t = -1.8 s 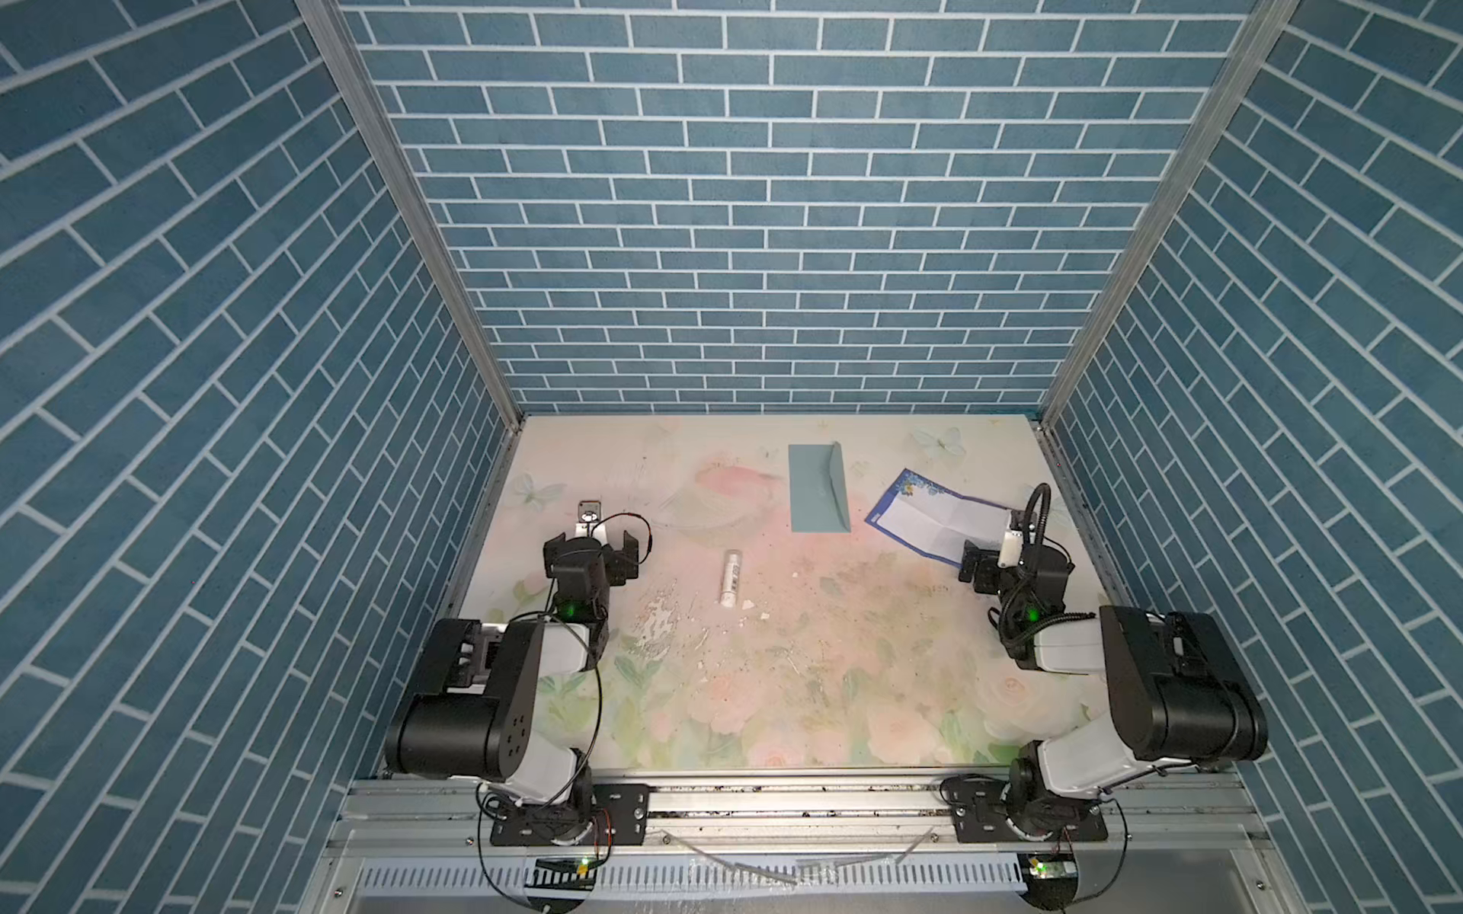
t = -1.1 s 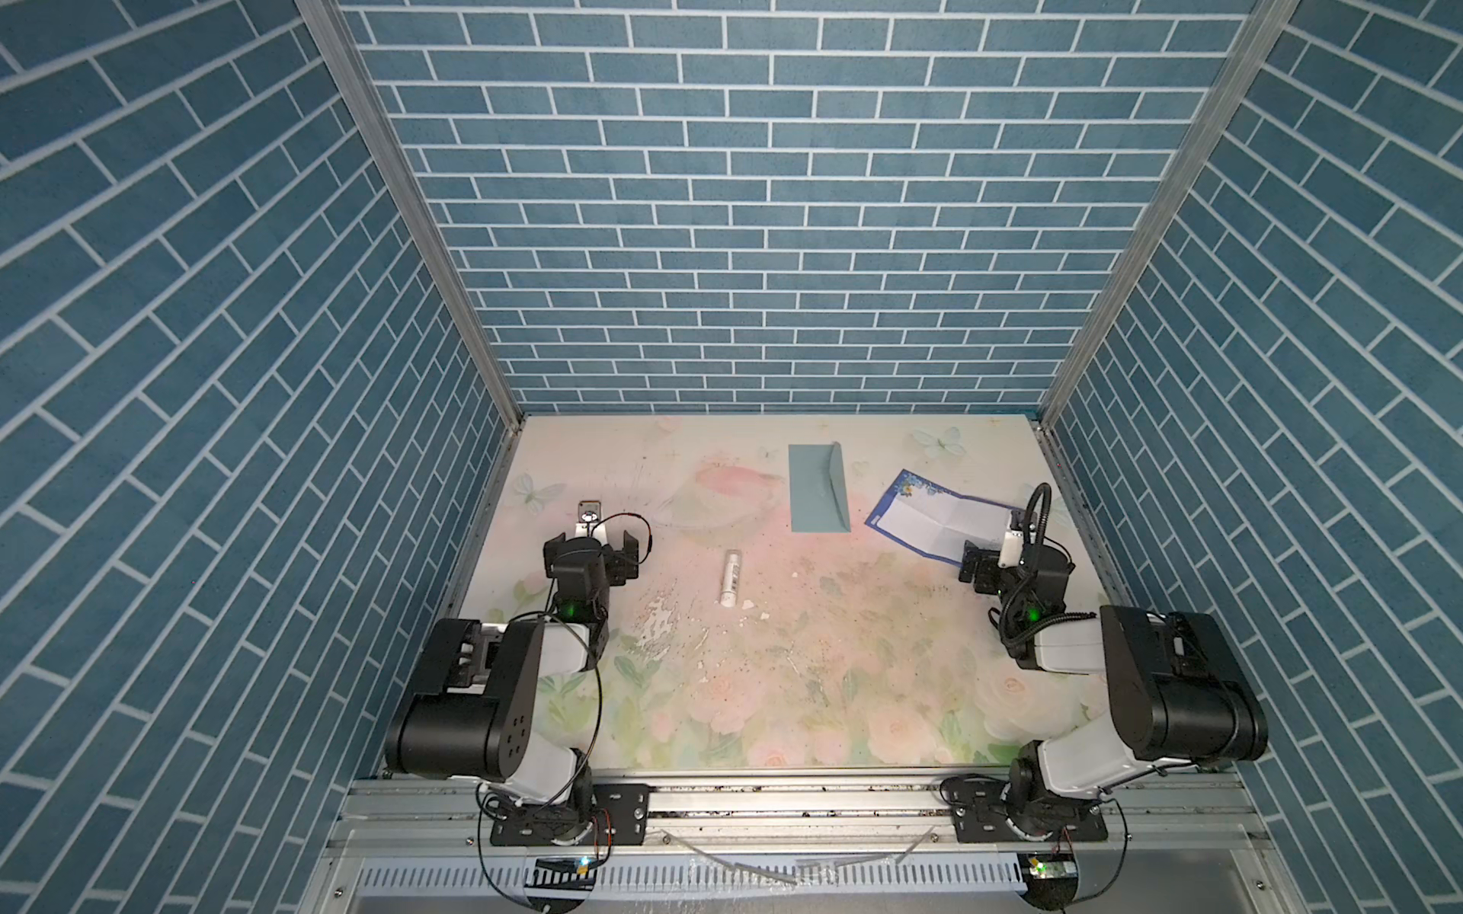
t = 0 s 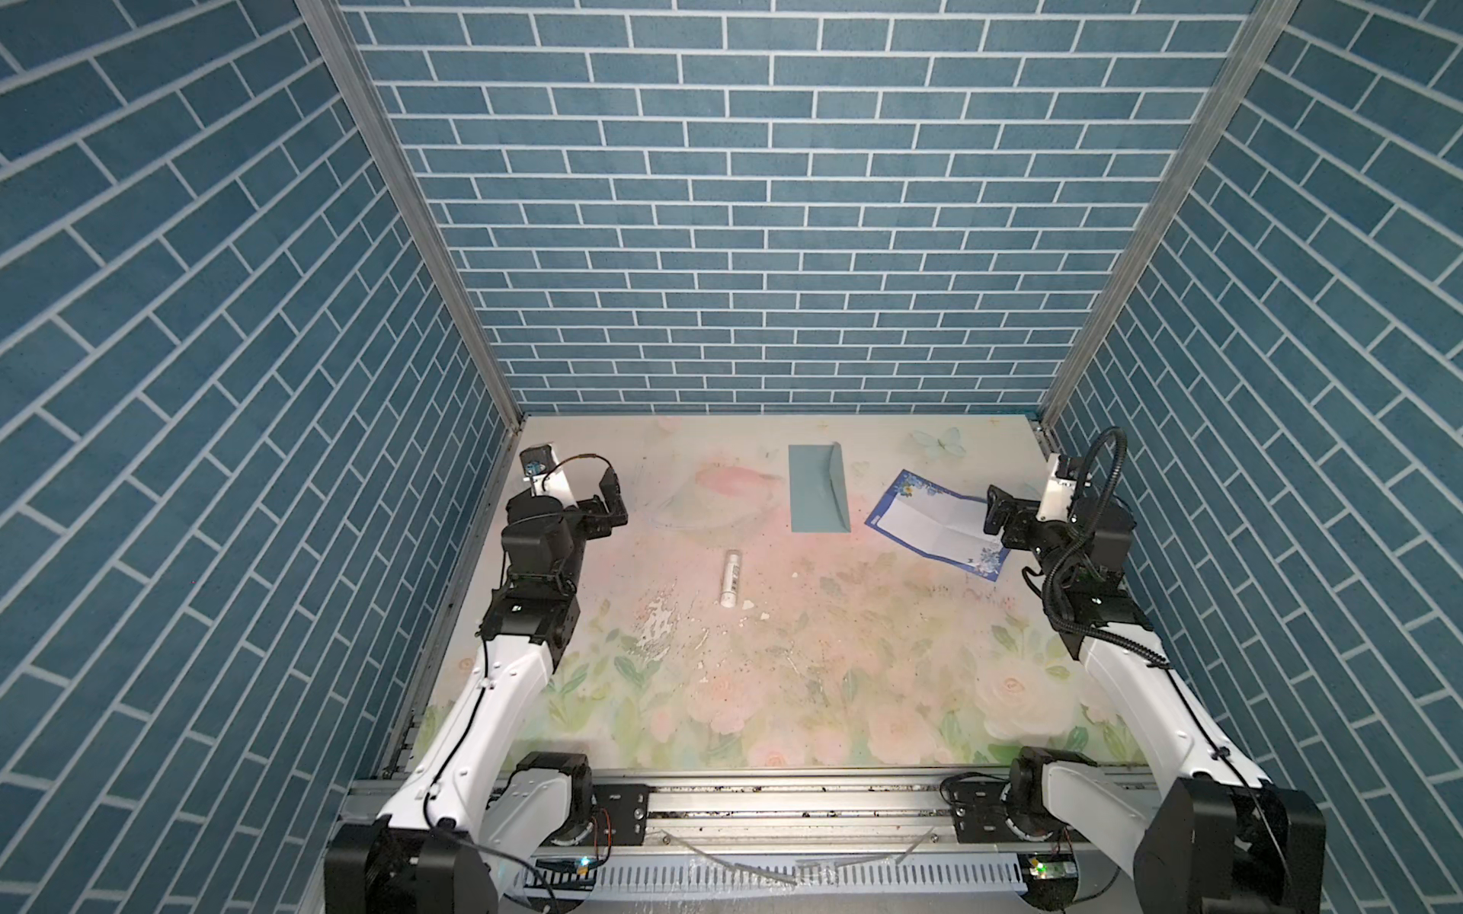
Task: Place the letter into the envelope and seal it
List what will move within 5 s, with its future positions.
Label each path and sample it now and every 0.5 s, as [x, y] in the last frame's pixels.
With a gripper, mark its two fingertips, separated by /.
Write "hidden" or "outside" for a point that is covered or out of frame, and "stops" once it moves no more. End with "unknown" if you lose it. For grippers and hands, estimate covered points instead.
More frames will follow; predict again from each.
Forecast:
blue-bordered white letter: [942, 523] [942, 523] [943, 523] [946, 521] [956, 508] [967, 491] [942, 478] [884, 526] [841, 564] [827, 566] [821, 562]
robot's left gripper: [547, 482]/[611, 471] [608, 511]/[663, 511] [625, 516]/[676, 524] [627, 517]/[678, 525] [628, 515]/[679, 524] [631, 504]/[681, 517] [680, 507]/[725, 541] [721, 500]/[762, 545] [739, 499]/[775, 547] [761, 521]/[784, 556] [774, 534]/[788, 555]
robot's right gripper: [992, 489]/[1049, 497] [998, 518]/[1042, 546] [1004, 535]/[1029, 566] [997, 532]/[1008, 551] [1000, 531]/[1000, 532] [1004, 469]/[1004, 469] [957, 470]/[958, 470] [901, 510]/[901, 510] [872, 530]/[872, 529] [859, 534]/[859, 533] [854, 528]/[854, 527]

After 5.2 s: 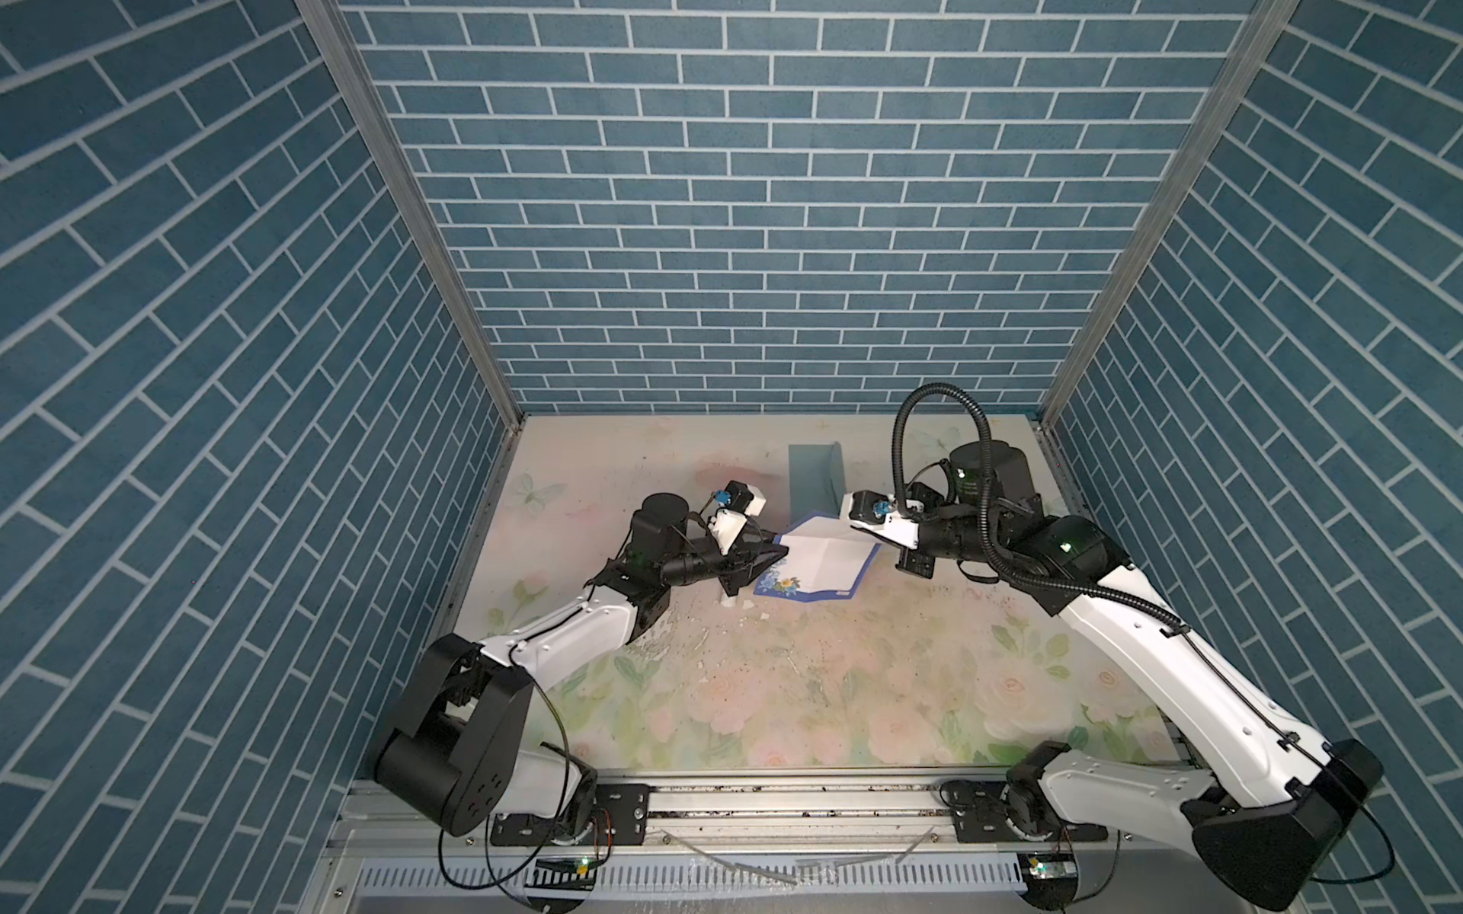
robot's left gripper: [779, 538]/[788, 551] [786, 542]/[786, 543] [780, 531]/[781, 532] [776, 533]/[776, 534] [780, 547]/[781, 548] [783, 555]/[783, 556] [783, 557]/[784, 558] [780, 556]/[783, 564] [764, 549]/[777, 601] [775, 552]/[785, 593] [786, 560]/[788, 568]
robot's right gripper: [854, 526]/[854, 525] [853, 523]/[853, 522] [860, 549]/[862, 531] [861, 593]/[866, 540] [821, 568]/[826, 522] [808, 558]/[809, 528] [806, 555]/[806, 546] [807, 552]/[807, 551] [818, 560]/[818, 559] [810, 564]/[810, 563] [807, 563]/[807, 562]

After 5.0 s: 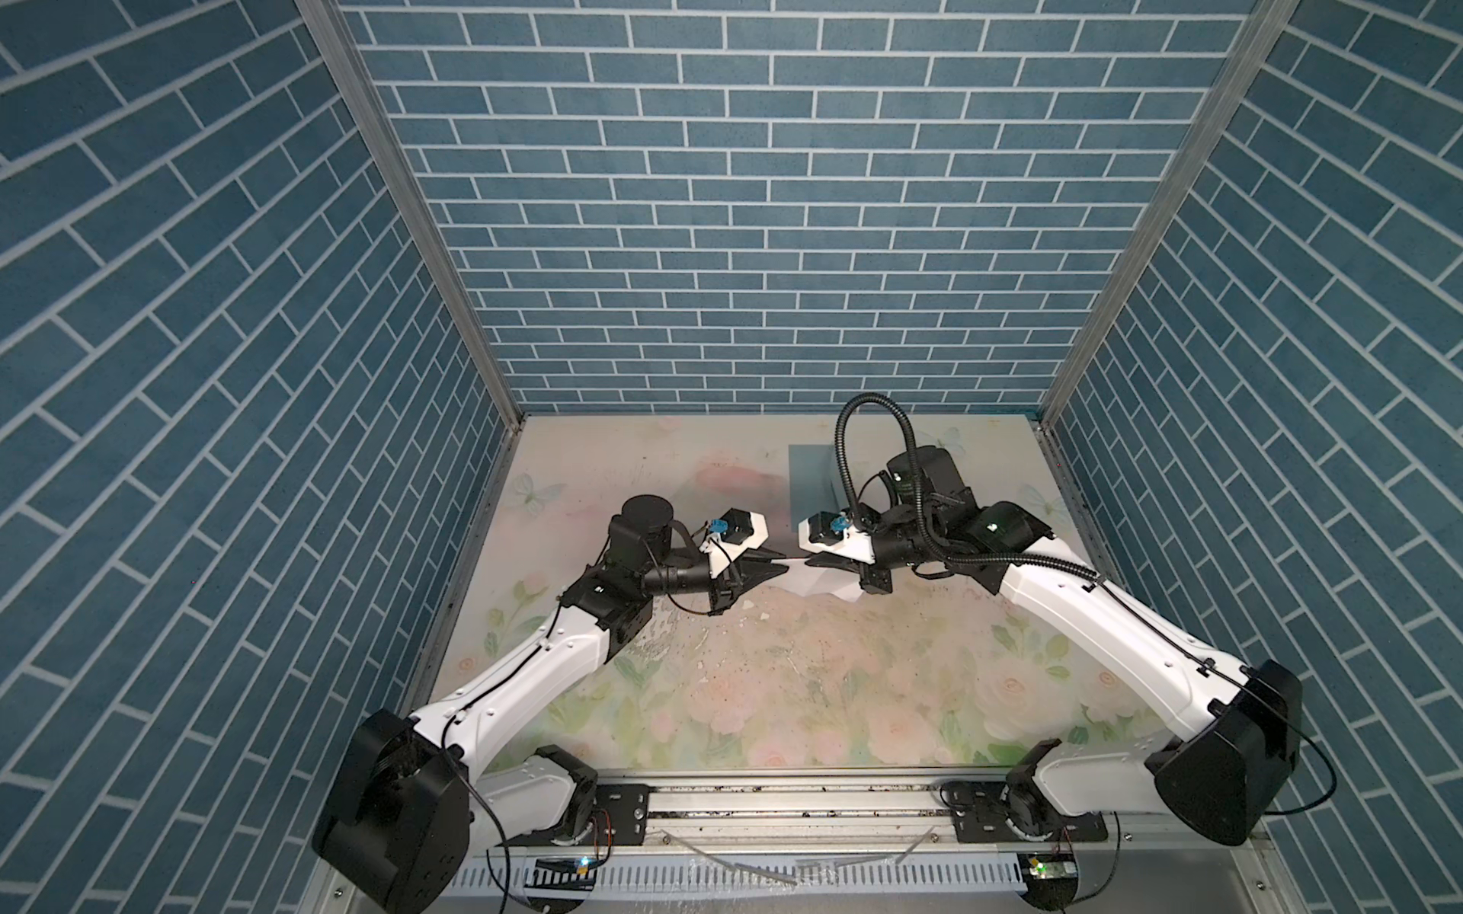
robot's left gripper: [785, 559]/[788, 569] [785, 560]/[786, 561] [783, 561]/[783, 562] [780, 565]/[781, 566] [778, 564]/[778, 566] [777, 567]/[778, 569] [776, 566]/[777, 568] [766, 545]/[774, 569] [737, 518]/[758, 559] [772, 532]/[790, 575] [783, 538]/[800, 584]
robot's right gripper: [807, 563]/[807, 563] [807, 568]/[807, 555] [816, 568]/[816, 564] [822, 573]/[822, 568] [835, 568]/[835, 567] [848, 568]/[848, 566] [856, 568]/[856, 567] [857, 570]/[857, 569] [851, 565]/[851, 564] [840, 564]/[840, 564] [833, 570]/[833, 570]

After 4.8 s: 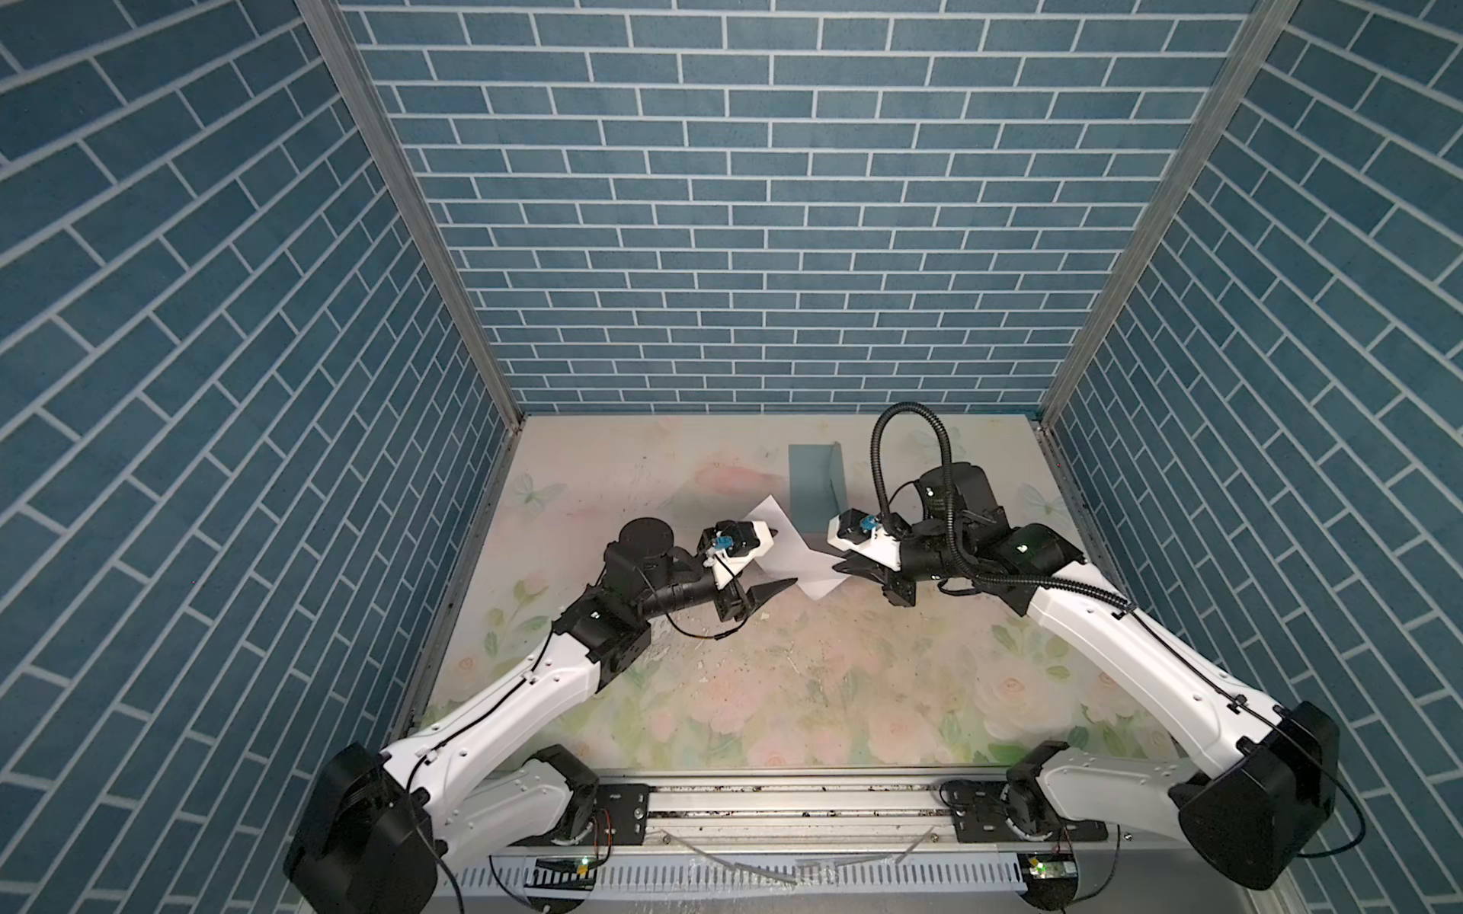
blue-bordered white letter: [798, 548] [800, 554] [804, 565] [803, 575] [805, 576] stops
robot's left gripper: [778, 535]/[796, 580] [789, 536]/[805, 581] [799, 549]/[807, 574] [805, 561]/[807, 569] [805, 566]/[805, 568] stops

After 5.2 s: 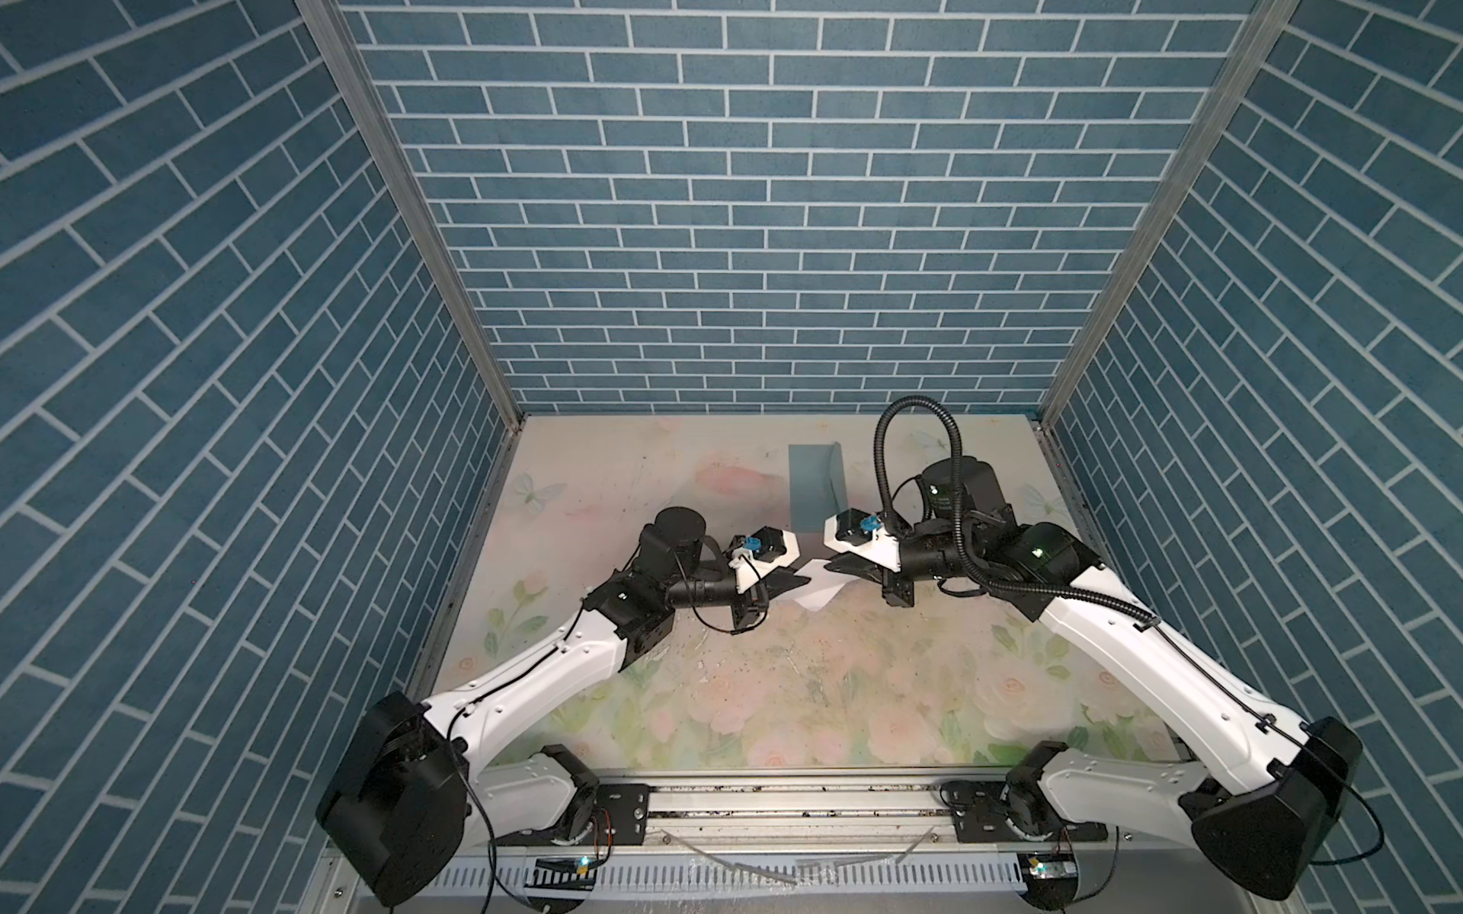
blue-bordered white letter: [816, 578] [819, 575] [823, 574] [825, 575] [824, 574] [820, 574] [813, 570] [786, 544] [725, 549] [711, 567] [713, 558]
robot's left gripper: [809, 578]/[810, 581] [806, 580]/[807, 585] [804, 582]/[805, 586] [800, 589]/[801, 594] [799, 592]/[800, 595] [801, 566]/[806, 584] [808, 576]/[808, 578] [769, 537]/[770, 538] [716, 548]/[717, 548] [702, 562]/[703, 562] [705, 550]/[706, 551]
robot's right gripper: [827, 567]/[827, 566] [832, 563]/[832, 562] [836, 560]/[837, 559] [840, 560]/[840, 559] [844, 557]/[844, 556] [835, 562]/[835, 561] [828, 565]/[828, 564] [827, 532]/[848, 498] [823, 489]/[874, 468] [820, 477]/[863, 466] [826, 484]/[856, 475]

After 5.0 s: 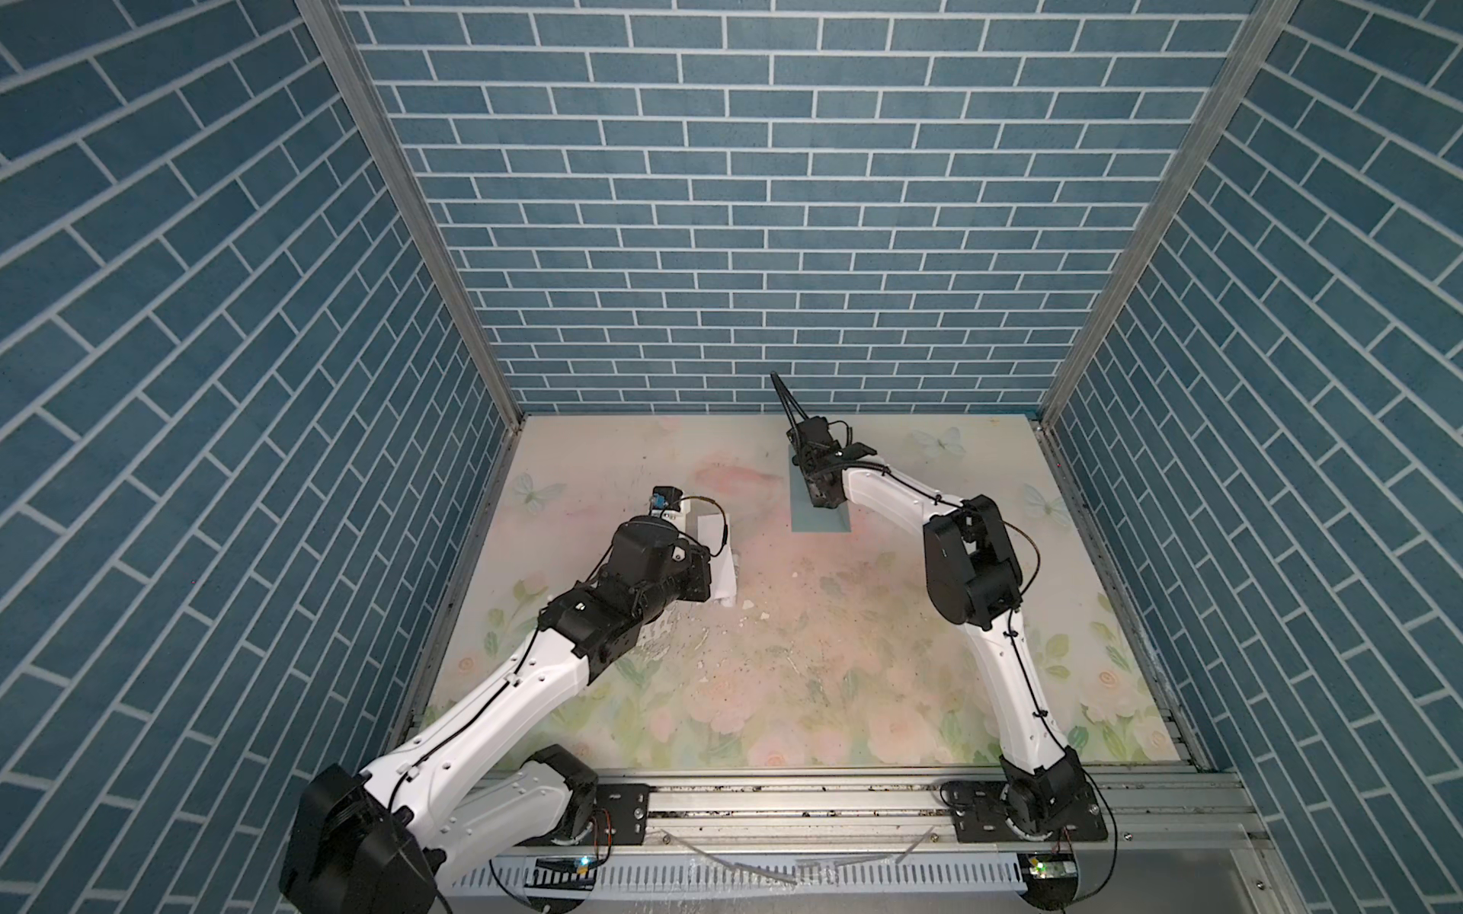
blue-bordered white letter: [713, 558] [718, 551] [727, 546] [759, 547] [779, 551] [789, 550] stops
teal envelope: [818, 487] [820, 489] [825, 495] [853, 524] [827, 575] [828, 585] stops
robot's left gripper: [705, 550]/[706, 551] [707, 545]/[709, 545] [715, 541]/[716, 541] [753, 541]/[754, 542] [771, 544]/[773, 544] [779, 544]/[781, 544] [784, 541]/[785, 541] stops
robot's right gripper: [826, 484]/[856, 475] [838, 480]/[845, 478] [847, 483]/[848, 483] [868, 517]/[868, 517] [859, 567]/[859, 567] [858, 579]/[862, 580] [850, 558]/[877, 564] [843, 563]/[851, 564] [856, 573]/[863, 575] [858, 581]/[868, 585] [843, 570]/[870, 582]

